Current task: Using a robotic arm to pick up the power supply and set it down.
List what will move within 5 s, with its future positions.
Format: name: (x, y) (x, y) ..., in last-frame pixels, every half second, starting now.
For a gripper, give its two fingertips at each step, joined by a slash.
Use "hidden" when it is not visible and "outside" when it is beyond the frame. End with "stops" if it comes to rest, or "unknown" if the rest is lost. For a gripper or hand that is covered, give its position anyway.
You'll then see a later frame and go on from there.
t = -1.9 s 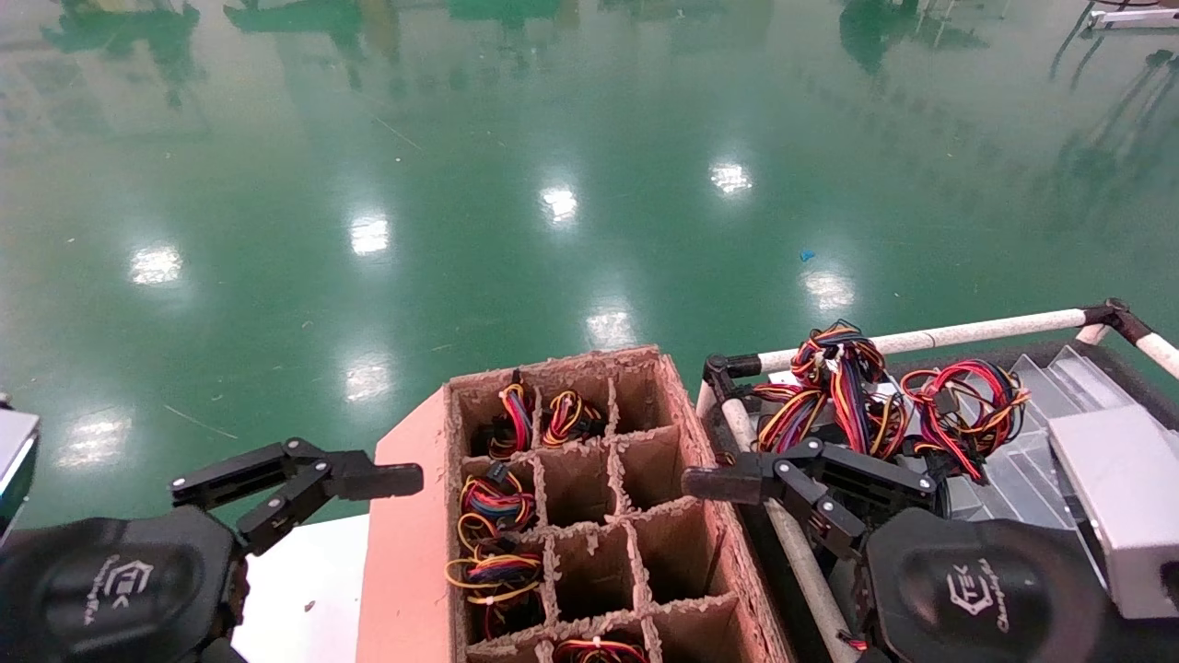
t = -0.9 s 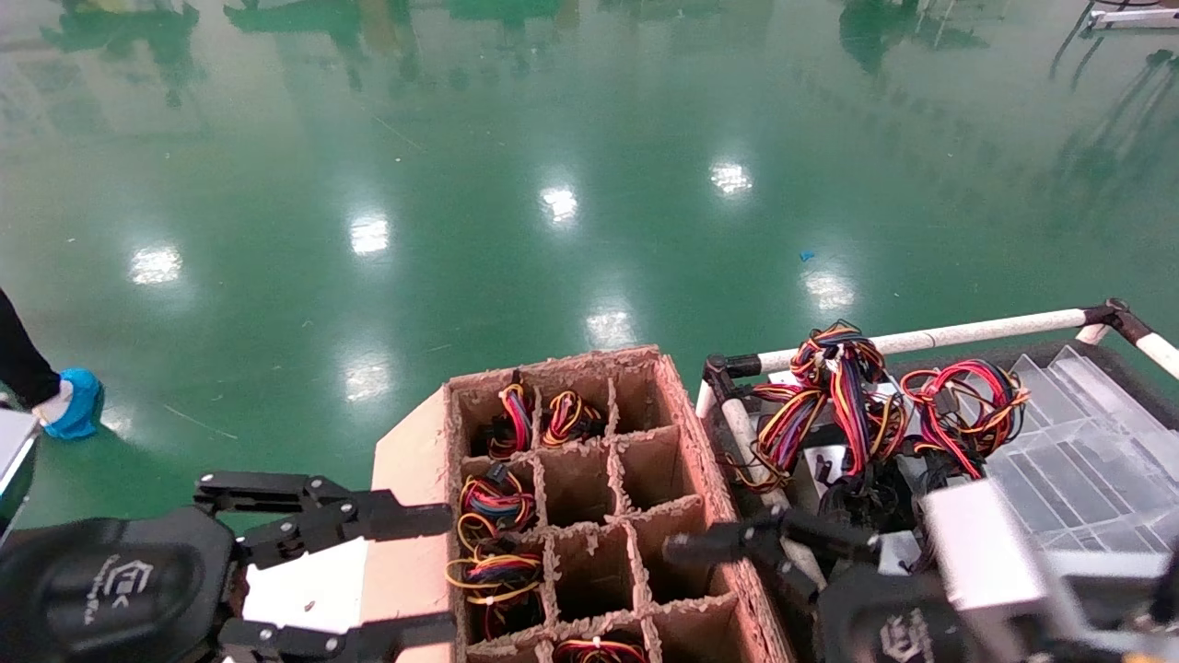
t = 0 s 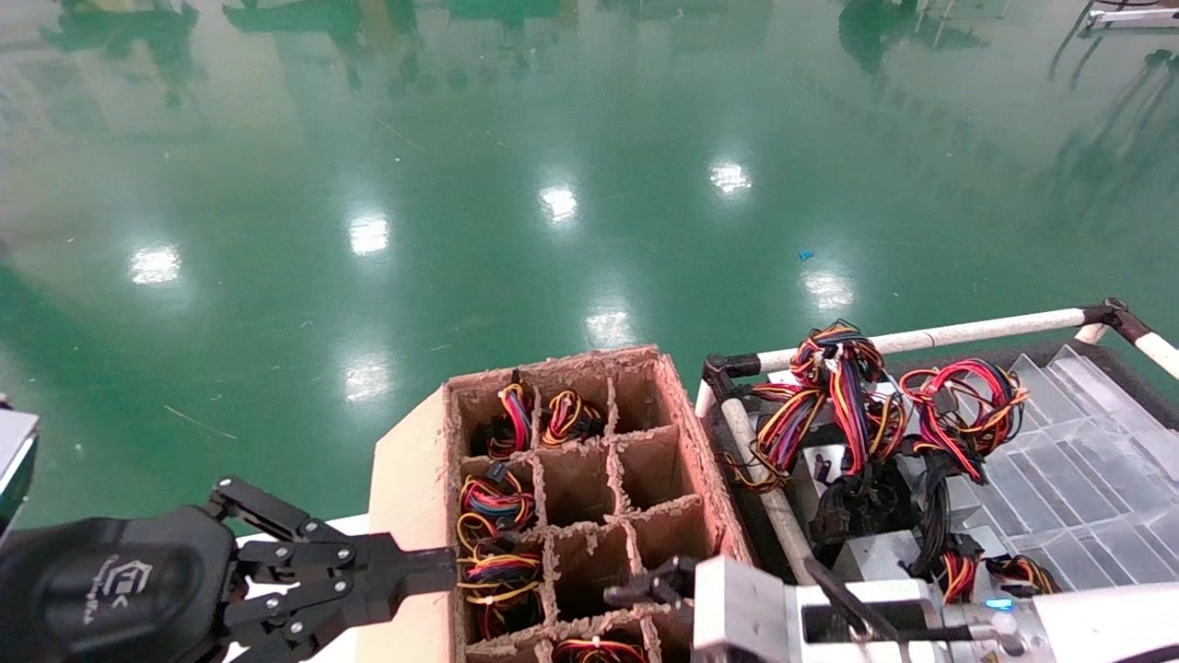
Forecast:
robot's left gripper: (456, 570)/(456, 557) (456, 569)/(456, 558) (456, 570)/(456, 557) (453, 598)/(452, 532) (436, 648)/(437, 497) outside/(423, 479) stops
robot's right gripper: outside/(622, 630) outside/(615, 639) outside outside outside outside outside outside outside outside outside

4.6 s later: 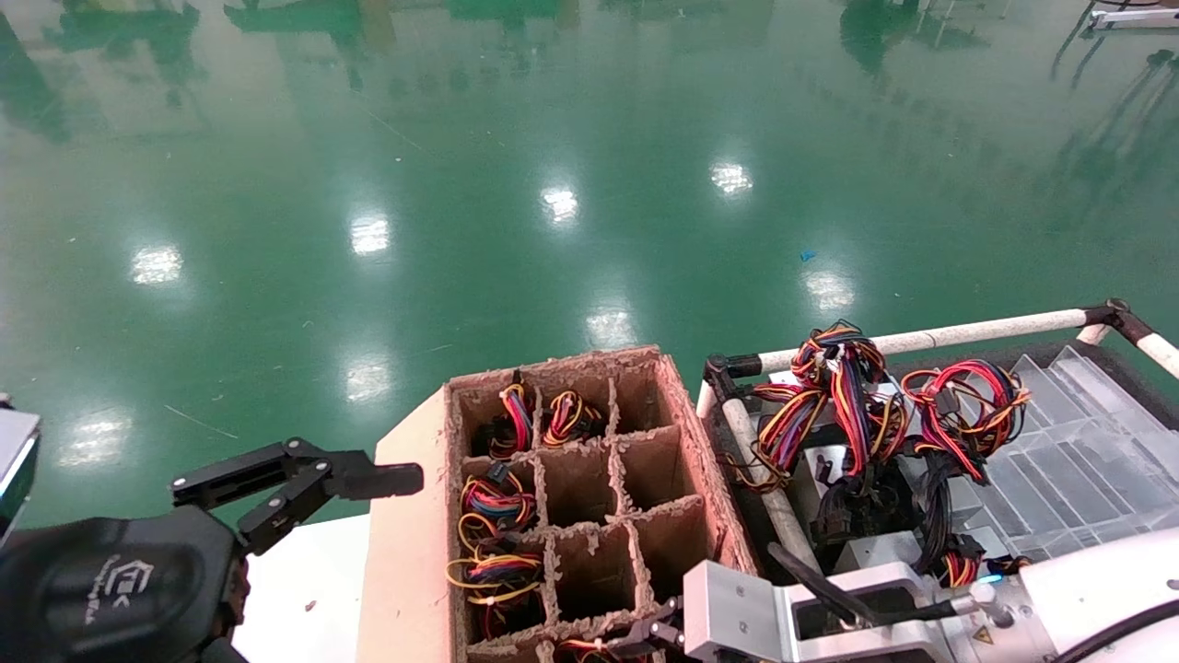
power supply with coloured wires: (601, 652) (601, 652) (601, 652) (599, 648) (591, 630) (646, 520) hidden hidden hidden (1120, 632) (1091, 635)
robot's right gripper: outside outside outside outside (623, 649)/(623, 642) (688, 445)/(688, 438) (1020, 199)/(1023, 189) outside outside outside outside

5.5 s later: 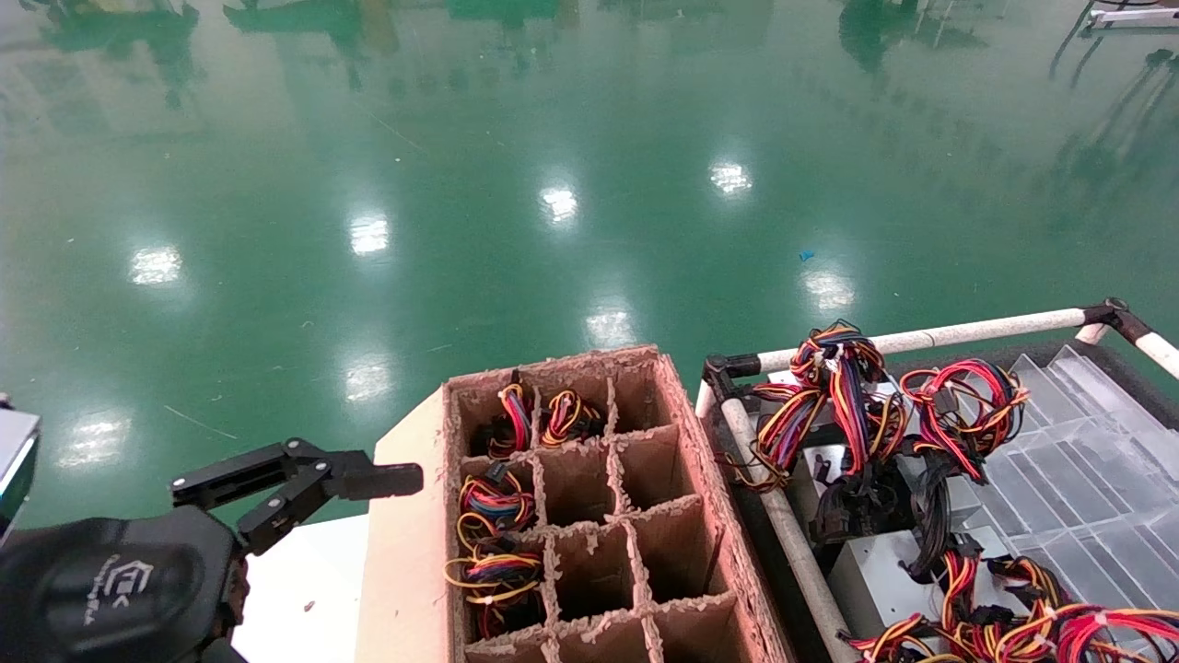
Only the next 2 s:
power supply with coloured wires: (1107, 639) (1101, 644) (1073, 648) stops
robot's right gripper: outside outside outside outside (1091, 645)/(1091, 527)

